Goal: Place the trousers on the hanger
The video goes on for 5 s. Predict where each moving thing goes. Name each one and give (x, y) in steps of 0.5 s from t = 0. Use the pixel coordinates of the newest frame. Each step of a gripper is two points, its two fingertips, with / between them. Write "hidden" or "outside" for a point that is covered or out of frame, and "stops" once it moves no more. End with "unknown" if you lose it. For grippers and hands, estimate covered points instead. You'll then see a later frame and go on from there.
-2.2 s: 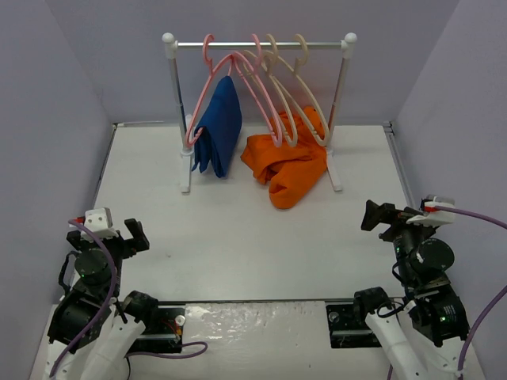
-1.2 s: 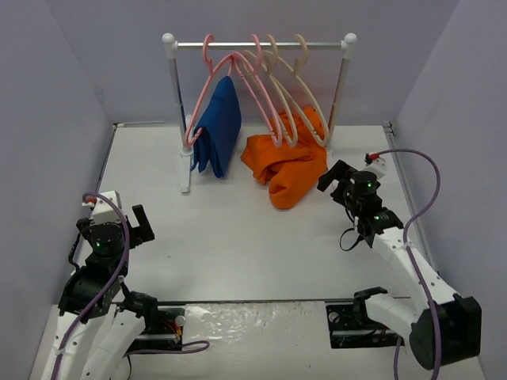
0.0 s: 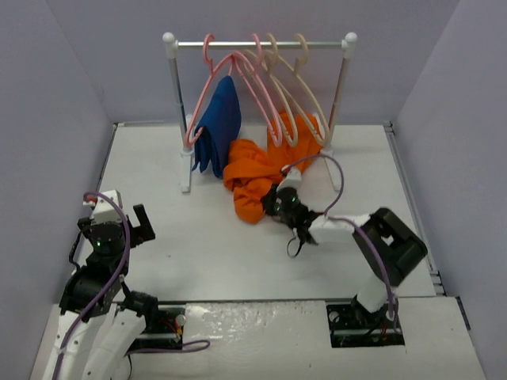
orange trousers: (267, 162) (255, 181) (243, 201) (238, 208) (238, 208) (240, 202) (264, 198) (288, 201) (286, 199) (281, 192) (276, 197)
robot's left gripper: (112, 225)/(144, 217) (116, 224)/(149, 217) (119, 224)/(151, 217) (120, 224)/(152, 217) (120, 223)/(152, 217) (120, 223)/(152, 217) (135, 223)/(165, 218) (184, 231)/(206, 221) (224, 222)/(242, 211) (223, 209)/(223, 209) (165, 210)/(172, 208)
robot's right gripper: (260, 200)/(260, 200) (212, 229)/(234, 222) (296, 196)/(323, 203) (312, 198)/(336, 203) (297, 199)/(317, 198) (300, 201)/(300, 201) (336, 142)/(336, 142) (360, 181)/(360, 181) (357, 180)/(358, 181) (357, 178)/(358, 179) (363, 178)/(363, 178)

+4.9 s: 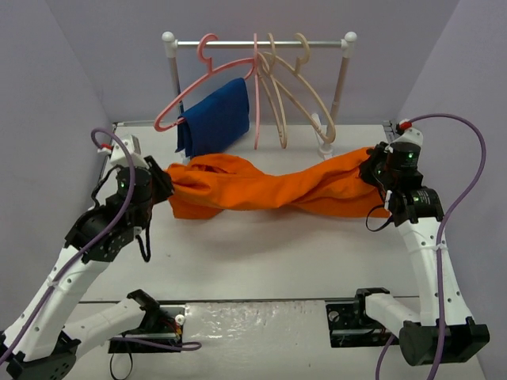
orange trousers: (277, 188) (274, 211) (273, 211) (271, 211) (266, 213) (262, 215) (258, 217) (258, 217) (256, 217) (242, 215) (226, 213)
robot's left gripper: (165, 178)/(171, 175) (149, 231)/(172, 224) (151, 240)/(165, 228) (164, 234)/(170, 228) (135, 187)/(135, 187) (118, 247)/(135, 233) (123, 229)/(144, 216) (168, 214)/(186, 204) (181, 206)/(198, 197) (187, 194)/(187, 194) (135, 152)/(154, 151)
robot's right gripper: (362, 166)/(363, 166) (369, 197)/(370, 197) (366, 194)/(367, 195) (364, 195)/(364, 195) (364, 188)/(365, 188) (364, 200)/(367, 202) (359, 196)/(373, 203) (324, 201)/(338, 205) (312, 207)/(325, 210) stops

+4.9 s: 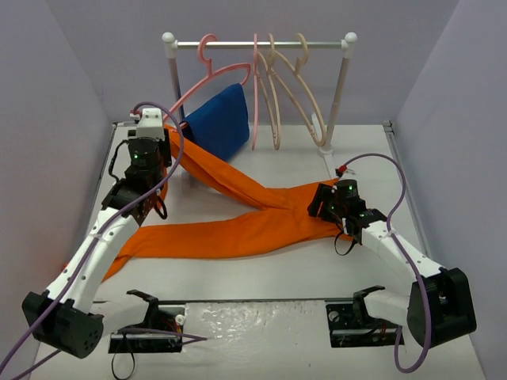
orange trousers: (227, 211) (226, 222) (226, 222) (238, 222) (253, 223) (253, 223) (256, 219) (254, 212) (251, 210) (251, 210) (257, 213)
robot's left gripper: (149, 145)/(159, 144) (122, 203)/(147, 200) (127, 213)/(156, 207) (134, 217)/(162, 212) (134, 217)/(162, 212) (135, 217)/(163, 212) (134, 217)/(162, 212) (133, 218)/(161, 212) (139, 221)/(164, 211) (145, 213)/(164, 199) (135, 199)/(150, 184)
robot's right gripper: (309, 209)/(322, 212) (312, 208)/(325, 211) (316, 211)/(333, 217) (349, 206)/(366, 217) (350, 182)/(372, 191) (354, 187)/(372, 195) (365, 178)/(365, 178) (393, 146)/(410, 157) (325, 184)/(345, 193) (311, 209)/(330, 219) (338, 207)/(353, 222)

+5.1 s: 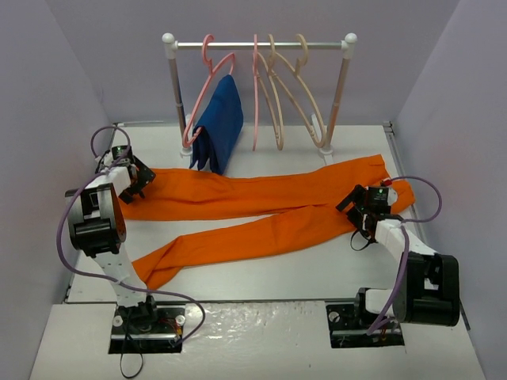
orange trousers: (257, 213) (257, 213) (257, 213) (255, 212) (257, 203) (257, 203) (257, 203) (257, 203) (258, 203) (253, 199) (248, 200)
robot's left gripper: (136, 197)/(150, 182) (136, 199)/(156, 183) (146, 263)/(165, 245) (155, 240)/(155, 240) (123, 181)/(141, 174) (131, 238)/(150, 224) (139, 247)/(153, 232) (141, 235)/(147, 228) (137, 222)/(137, 222) (133, 190)/(133, 190) (126, 174)/(126, 174)
robot's right gripper: (338, 208)/(354, 223) (311, 207)/(333, 213) (306, 216)/(328, 221) (306, 217)/(328, 222) (306, 218)/(329, 222) (306, 216)/(329, 220) (306, 216)/(329, 220) (306, 217)/(328, 221) (307, 221)/(329, 225) (320, 214)/(342, 221) (344, 188)/(364, 199)

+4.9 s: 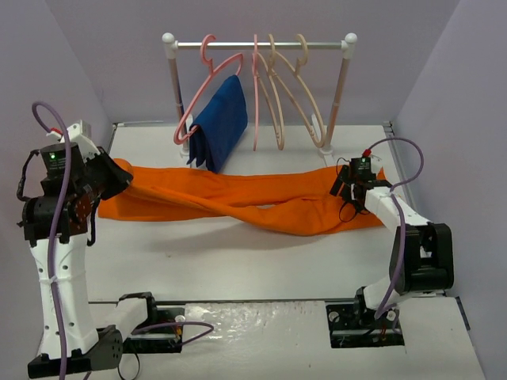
robot's left gripper: (129, 175)/(129, 175) (135, 192)/(135, 192) (136, 196)/(136, 196) (122, 192)/(122, 192) (131, 201)/(131, 201) (136, 200)/(136, 200) (138, 199)/(138, 199) (138, 199)/(138, 199) (138, 199)/(138, 199) (136, 200)/(136, 200) (101, 202)/(101, 202)
robot's right gripper: (336, 193)/(354, 202) (381, 208)/(396, 226) (375, 204)/(382, 215) (395, 177)/(396, 178) (355, 176)/(371, 184) (391, 169)/(403, 180) (384, 180)/(394, 190) (374, 178)/(384, 188) (376, 177)/(385, 184) (381, 176)/(382, 177) (433, 166)/(434, 168)

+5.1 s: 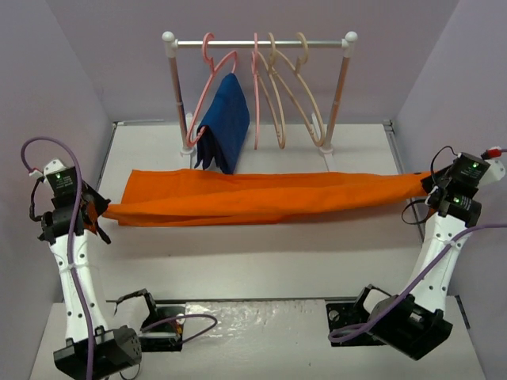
orange trousers: (253, 197) (268, 230) (269, 235) (269, 236) (268, 228) (266, 227) (266, 227) (265, 226) (261, 227) stops
robot's left gripper: (97, 207)/(97, 207) (82, 255)/(90, 243) (112, 225)/(125, 212) (159, 220)/(172, 211) (151, 222)/(158, 211) (140, 209)/(151, 195) (145, 184)/(159, 174) (132, 188)/(144, 176) (127, 190)/(138, 178) (128, 186)/(139, 173) (151, 189)/(170, 178)
robot's right gripper: (429, 182)/(430, 183) (425, 201)/(431, 213) (390, 182)/(405, 198) (354, 197)/(370, 209) (358, 183)/(371, 195) (354, 175)/(368, 186) (356, 173)/(371, 184) (353, 184)/(369, 196) (352, 171)/(367, 182) (354, 156)/(369, 166) (345, 173)/(363, 183)

